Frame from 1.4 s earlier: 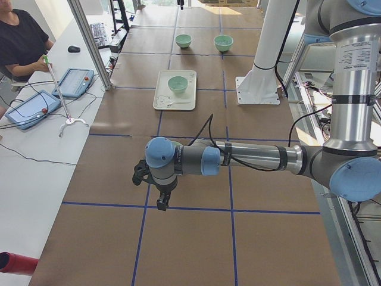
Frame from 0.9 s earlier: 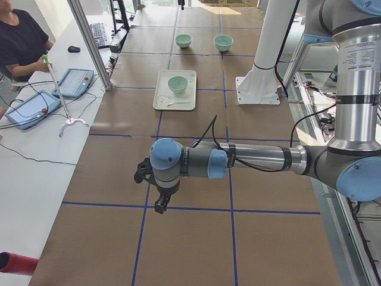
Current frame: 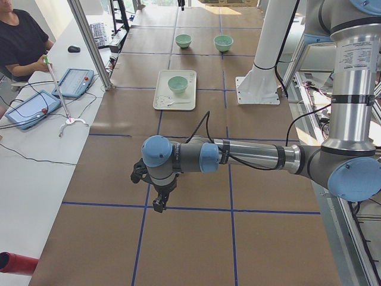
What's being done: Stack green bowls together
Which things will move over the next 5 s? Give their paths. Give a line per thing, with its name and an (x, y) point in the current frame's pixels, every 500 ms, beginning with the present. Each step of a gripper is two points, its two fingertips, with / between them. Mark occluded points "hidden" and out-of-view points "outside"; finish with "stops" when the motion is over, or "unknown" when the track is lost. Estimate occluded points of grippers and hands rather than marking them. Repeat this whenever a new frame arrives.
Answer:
green bowl: (183, 41) (183, 41) (183, 41) (183, 41) (183, 41) (183, 41) (182, 48) (181, 60) (180, 72) (179, 77) (179, 80)
left gripper: (158, 212)/(161, 209) (156, 207)/(159, 204) (154, 202)/(158, 199) (153, 201)/(157, 197) (153, 200)/(157, 196) (153, 198)/(157, 195) (152, 197)/(157, 194) (152, 196)/(157, 193) (152, 195)/(157, 192) (153, 193)/(157, 190) (153, 191)/(157, 188)
right gripper: (182, 11)/(183, 9) (182, 20)/(182, 18) (182, 30)/(182, 27) (182, 35)/(183, 32) (183, 37)/(183, 35) (183, 37)/(183, 35) (183, 44)/(184, 42) (183, 56)/(184, 54) (183, 69)/(184, 67) (181, 72)/(184, 69) (179, 71)/(182, 68)

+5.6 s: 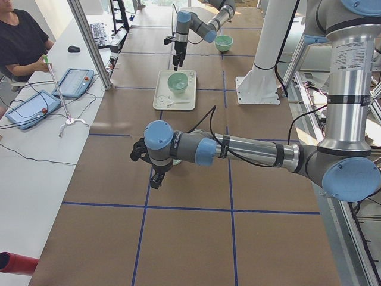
green bowl: (171, 153) (171, 153) (171, 153) (170, 151) (168, 145) (173, 107) (176, 81) (175, 79) (177, 80) stops
left gripper: (154, 189)/(158, 185) (159, 183)/(162, 179) (163, 177)/(166, 173) (165, 170)/(167, 166) (164, 161)/(165, 157) (166, 112)/(168, 109) (168, 82)/(170, 80) (170, 82)/(172, 80) (174, 87)/(175, 84) (175, 95)/(176, 91) (159, 124)/(161, 119)
right gripper: (176, 70)/(181, 67) (176, 62)/(181, 59) (176, 54)/(181, 51) (176, 49)/(182, 46) (176, 49)/(182, 45) (177, 40)/(181, 37) (178, 35)/(181, 31) (178, 34)/(182, 31) (178, 34)/(182, 31) (178, 33)/(181, 29) (177, 23)/(179, 20)

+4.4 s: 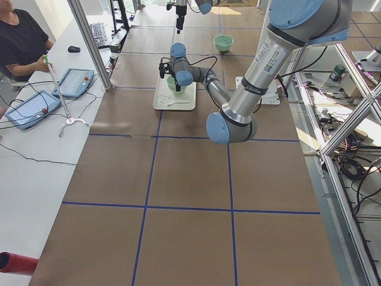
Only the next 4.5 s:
left gripper: (177, 91)/(178, 87) (161, 120)/(163, 115) (145, 148)/(148, 143) (144, 175)/(147, 171) (149, 203)/(151, 198) (152, 203)/(153, 199) (154, 204)/(155, 199) (158, 207)/(159, 203) (160, 207)/(163, 203) (163, 207)/(166, 203)
right gripper: (178, 34)/(182, 30) (177, 24)/(179, 21) (175, 15)/(176, 12) (176, 9)/(177, 7) (177, 5)/(179, 4) (179, 6)/(181, 5) stops

